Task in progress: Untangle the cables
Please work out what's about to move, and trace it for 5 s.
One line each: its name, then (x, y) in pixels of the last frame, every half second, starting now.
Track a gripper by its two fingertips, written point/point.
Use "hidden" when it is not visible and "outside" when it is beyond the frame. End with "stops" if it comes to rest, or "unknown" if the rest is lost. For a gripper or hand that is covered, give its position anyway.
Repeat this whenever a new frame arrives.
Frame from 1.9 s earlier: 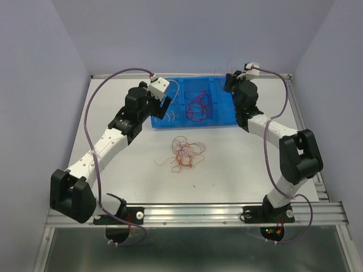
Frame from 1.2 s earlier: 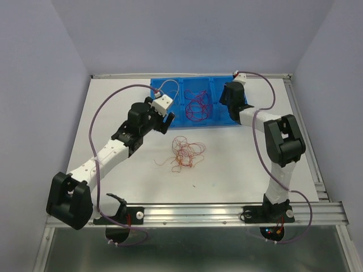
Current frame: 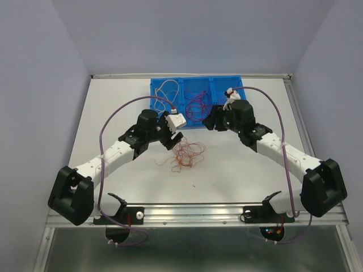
yellow cable: (183, 157) (183, 157) (183, 157) (183, 157) (183, 157) (183, 157) (183, 157) (182, 154) (175, 147) (173, 139) (176, 131)
thin red cable: (186, 152) (186, 152) (186, 152) (186, 152) (186, 152) (186, 152) (186, 152) (186, 153) (179, 149) stops
dark red cable: (183, 155) (183, 155) (183, 155) (183, 155) (183, 155) (183, 155) (183, 155) (183, 155) (175, 151) (173, 148) (174, 148)
thin red cable: (183, 150) (183, 150) (183, 150) (183, 150) (183, 150) (183, 150) (183, 150) (183, 150) (177, 147) stops
robot's left gripper: (173, 127)/(181, 140) (172, 135)/(177, 149) (168, 134)/(172, 149) (171, 140)/(176, 151) (173, 137)/(178, 149) (175, 142)/(180, 150) (174, 148)/(178, 154) (178, 146)/(178, 146) (166, 128)/(166, 128) (169, 130)/(169, 130) (172, 124)/(172, 124)
robot's right gripper: (202, 121)/(212, 120) (201, 118)/(210, 117) (201, 118)/(210, 117) (201, 120)/(210, 118) (201, 119)/(210, 118) (201, 119)/(210, 118) (201, 119)/(210, 118) (201, 119)/(210, 117) (189, 131)/(196, 125) (180, 140)/(187, 131) (178, 139)/(183, 133)

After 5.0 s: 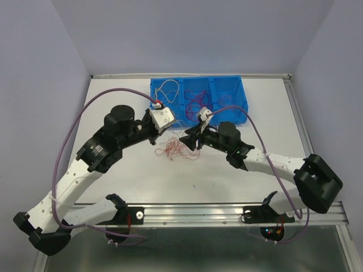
yellow cable: (176, 131) (163, 80) (134, 54) (130, 58) (157, 82) (164, 84) (169, 88) (169, 96) (168, 98) stops
thin red cable: (178, 148) (182, 158) (183, 159) stops
thin red coiled cable: (188, 151) (191, 161) stops
dark red cable: (174, 148) (177, 156) (178, 158) stops
thin red cable: (175, 147) (180, 155) (180, 157) stops
robot's left gripper: (172, 124)/(172, 124) (149, 70)/(149, 70) (48, 12)/(48, 12) (129, 60)/(129, 60) (150, 76)/(150, 76) (155, 78)/(155, 78) (164, 77)/(164, 77) (164, 84)/(164, 84) (162, 93)/(166, 93) (149, 84)/(168, 90) (174, 140)/(177, 161)
robot's right gripper: (178, 139)/(183, 133) (174, 140)/(179, 134) (178, 134)/(178, 134) (183, 130)/(193, 124) (196, 120)/(209, 117) (200, 120)/(212, 117) (201, 119)/(213, 116) (201, 119)/(213, 116) (201, 119)/(213, 116) (196, 127)/(210, 123) (201, 123)/(216, 119)

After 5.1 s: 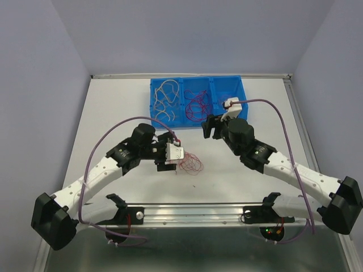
thin red cable: (184, 161) (184, 161) (185, 162) (188, 146) (174, 131) (174, 126) (176, 124) (178, 125) (189, 133) (195, 130) (205, 111)
thin red coiled cable: (192, 163) (192, 163) (192, 164) (196, 150) (176, 137) (196, 151) (206, 159) stops
dark red cable: (179, 160) (179, 160) (180, 162) (185, 145) (172, 129) (172, 124) (173, 124) (171, 124) (143, 109) (130, 117) (153, 128)
thin red cable: (182, 159) (182, 159) (183, 160) (186, 142) (175, 125) (174, 119) (176, 118) (173, 117) (144, 102) (131, 107) (154, 118)
robot's left gripper: (175, 144)/(176, 164) (183, 151)/(181, 165) (190, 158)/(190, 159) (188, 138)/(188, 138) (179, 113)/(179, 113) (177, 109)/(177, 109) (169, 104)/(169, 104) (170, 106)/(170, 106) (137, 90)/(137, 90) (122, 88)/(122, 88) (148, 102)/(148, 102)
robot's right gripper: (202, 122)/(217, 118) (204, 120)/(220, 117) (204, 120)/(220, 117) (201, 122)/(215, 118) (187, 136)/(199, 125) (182, 142)/(190, 130) (183, 139)/(189, 130) (184, 137)/(184, 137) (192, 128)/(192, 128) (198, 127)/(198, 127) (203, 106)/(203, 106)

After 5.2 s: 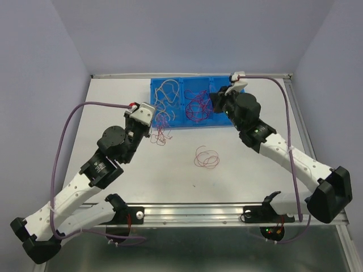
thin red cable: (208, 105) (219, 94) (222, 90) (224, 94) (225, 102) stops
dark red cable: (161, 131) (159, 123) (156, 125) (154, 126) (157, 127) (156, 130) (155, 131) (157, 131) (161, 130) stops
thin red cable: (161, 122) (159, 114) (157, 116) (156, 116) (159, 117) (158, 120) (158, 120) (159, 120) stops
robot's right gripper: (210, 93)/(210, 93) (220, 73)/(220, 73) (232, 61)/(232, 61) (228, 76)/(228, 76) (225, 99)/(225, 99) (227, 78)/(237, 81) (211, 110)/(225, 113) (198, 151)/(214, 144) (199, 160)/(214, 152) (205, 158)/(205, 158) (196, 145)/(207, 138)

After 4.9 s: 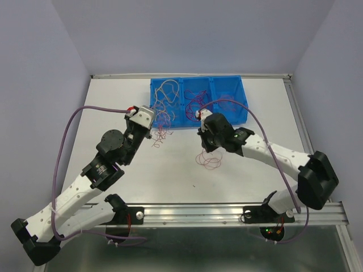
thin red coiled cable: (209, 160) (210, 160) (210, 160) (214, 155) (218, 123) (227, 102) (226, 105) stops
dark red cable: (162, 131) (154, 129) (159, 124) (159, 131) (157, 127) (161, 125) (166, 130) (162, 134) (162, 126) (175, 127) (184, 125)
thin red cable: (162, 120) (158, 118) (161, 115) (160, 121) (160, 117) (162, 117) (168, 121) (166, 124) (165, 116) (177, 116) (190, 114)
robot's left gripper: (152, 108)/(152, 108) (152, 108)/(152, 108) (153, 109)/(153, 109) (153, 109)/(153, 109) (156, 110)/(156, 110) (156, 110)/(156, 110) (157, 111)/(157, 111) (157, 113)/(157, 113) (157, 108)/(157, 108) (164, 102)/(164, 102) (176, 107)/(176, 107)
robot's right gripper: (203, 146)/(203, 146) (197, 161)/(212, 151) (199, 169)/(210, 160) (206, 162)/(206, 162) (216, 110)/(216, 110) (224, 90)/(232, 90) (216, 96)/(231, 95) (188, 136)/(196, 127) (174, 146)/(180, 132) (171, 146)/(177, 129) (176, 131)/(178, 127)

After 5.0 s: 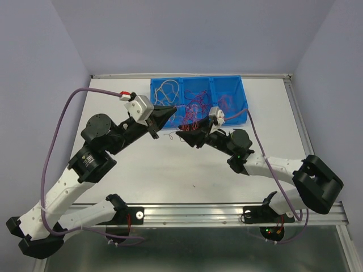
dark red cable: (184, 125) (181, 130) (178, 132) (183, 129) (199, 103) (197, 108) stops
thin red cable: (190, 114) (176, 111) (137, 109) (78, 112) (113, 110) (168, 103) (146, 139) (159, 132) (160, 142) (174, 142) (175, 129)
robot's left gripper: (176, 107)/(176, 107) (150, 81)/(150, 81) (90, 63)/(90, 63) (92, 64)/(92, 64) (123, 73)/(123, 73) (134, 77)/(134, 77) (152, 89)/(152, 89) (161, 99)/(161, 99) (165, 103)/(165, 103) (172, 106)/(172, 106) (163, 97)/(164, 97)
robot's right gripper: (176, 131)/(178, 127) (176, 135)/(176, 134) (179, 138)/(179, 138) (189, 125)/(189, 125) (203, 104)/(203, 104) (192, 99)/(206, 97) (191, 114)/(202, 104) (174, 136)/(178, 129) (167, 150)/(171, 135) (166, 141)/(167, 136) (172, 129)/(172, 129)

